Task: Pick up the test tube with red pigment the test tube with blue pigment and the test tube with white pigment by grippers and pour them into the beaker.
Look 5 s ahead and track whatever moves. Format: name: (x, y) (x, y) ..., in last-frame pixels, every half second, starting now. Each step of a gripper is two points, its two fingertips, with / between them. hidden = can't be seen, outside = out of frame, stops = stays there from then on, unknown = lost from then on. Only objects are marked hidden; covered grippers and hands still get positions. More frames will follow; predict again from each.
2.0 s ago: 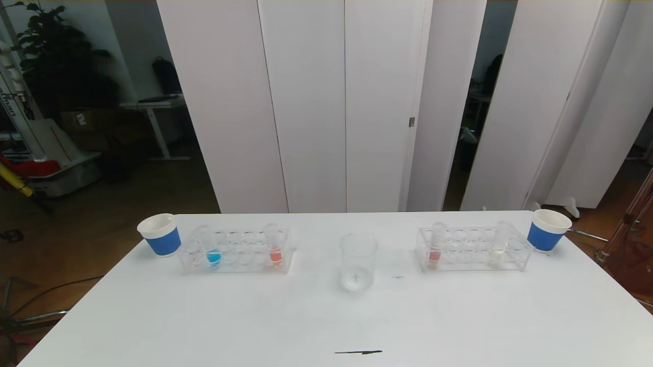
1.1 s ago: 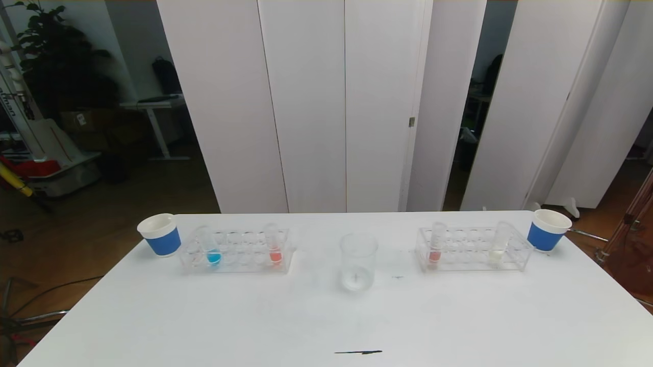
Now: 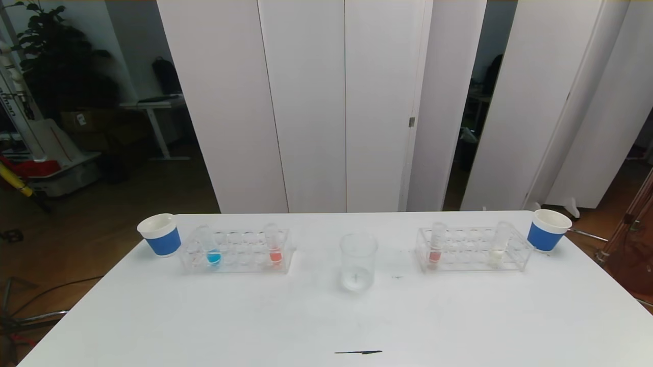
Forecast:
right gripper: outside outside outside (489, 198)/(542, 192) (464, 224)/(519, 223) (438, 237)/(490, 236) (419, 232)/(464, 232) (415, 231)/(455, 231) (426, 231)/(447, 231) (426, 231)/(447, 231) (426, 226)/(447, 226)

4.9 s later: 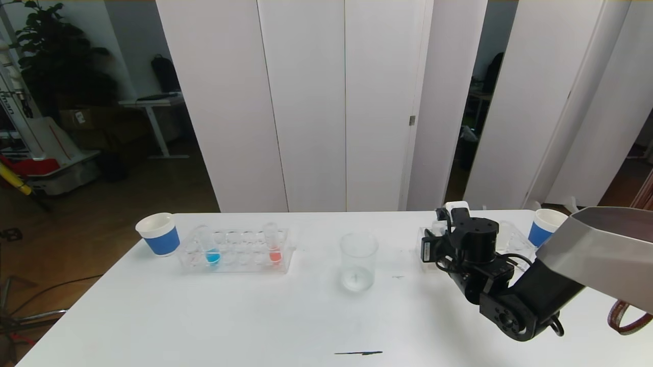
test tube with red pigment: (437, 245) (437, 225) (433, 183) (409, 166) (388, 168) (379, 170) (375, 173) (371, 176) stops
right gripper: (426, 230)/(447, 230) (426, 213)/(448, 213) (422, 171)/(445, 171) (394, 157)/(418, 151) (372, 163)/(395, 152) (363, 168)/(383, 155) (360, 174)/(374, 159) (357, 179)/(365, 163) (355, 184)/(358, 167) stops

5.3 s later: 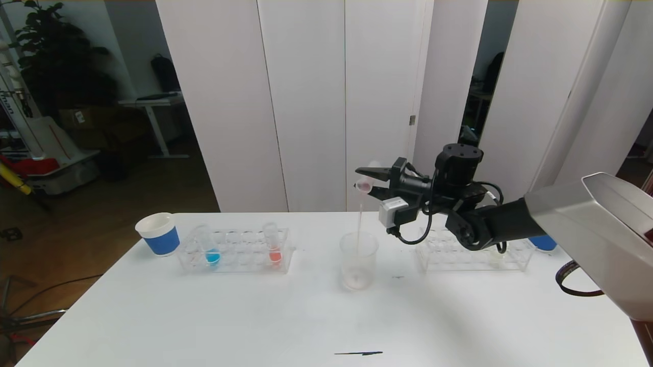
test tube with red pigment: (368, 176) (368, 174) (368, 171) (380, 160) (399, 142) (419, 124) (493, 135) (546, 151) (575, 166) (576, 186) (561, 205)
right gripper: (354, 186)/(355, 170) (354, 183)/(355, 168) (354, 180)/(355, 166) (366, 165)/(371, 152) (387, 142)/(398, 131) (407, 119)/(424, 110) (482, 124)/(503, 122) (535, 138)/(558, 140) (565, 153)/(587, 155) (566, 173)/(587, 175) (551, 192)/(572, 194)

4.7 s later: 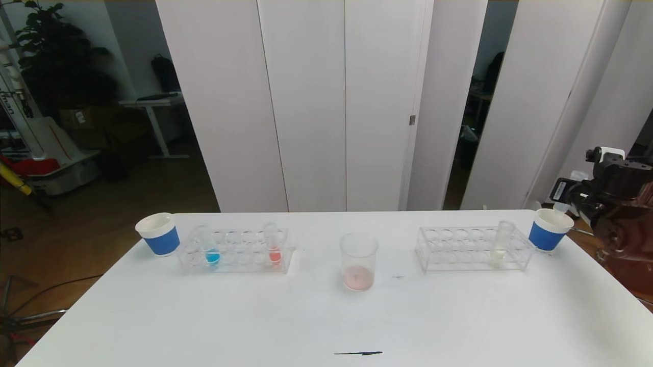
test tube with red pigment: (569, 194) (557, 210) (554, 217) stops
right gripper: (560, 181)/(581, 183) (547, 198)/(567, 200) (541, 200)/(568, 202) (537, 191)/(579, 194) (543, 174)/(586, 175) outside outside outside outside outside outside

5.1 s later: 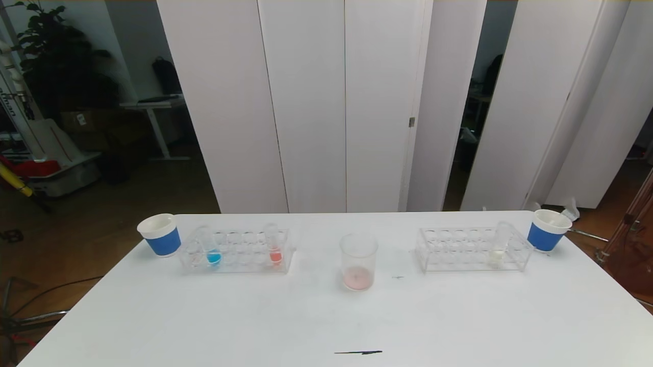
left gripper: outside outside outside (56, 190)/(95, 190) (97, 227)/(143, 224) (140, 247)/(190, 247) (158, 240)/(206, 238) (170, 231)/(215, 229) (176, 234)/(219, 232) (181, 236)/(222, 234) (197, 239)/(217, 236)

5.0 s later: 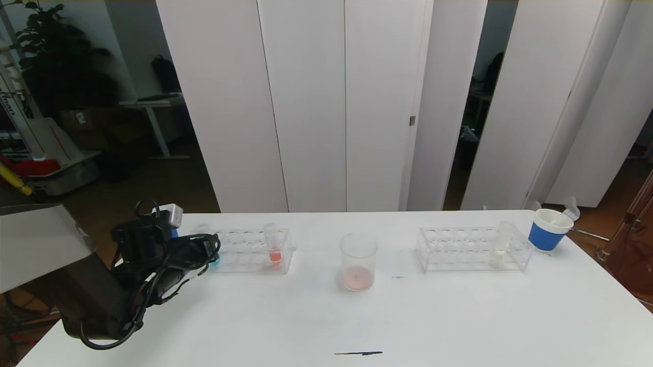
test tube with blue pigment: (209, 247) (209, 245) (209, 244) (207, 238) (200, 221) (208, 190) (254, 155) (281, 170) (308, 185) (325, 196) (330, 202)
left gripper: (197, 239)/(217, 236) (199, 237)/(219, 235) (198, 236)/(219, 234) (195, 231)/(216, 228) (188, 214)/(210, 211) (194, 184)/(217, 181) (240, 147)/(266, 146) (273, 160)/(295, 165) (307, 173)/(323, 185) (327, 182)/(340, 198) (334, 188)/(343, 206)

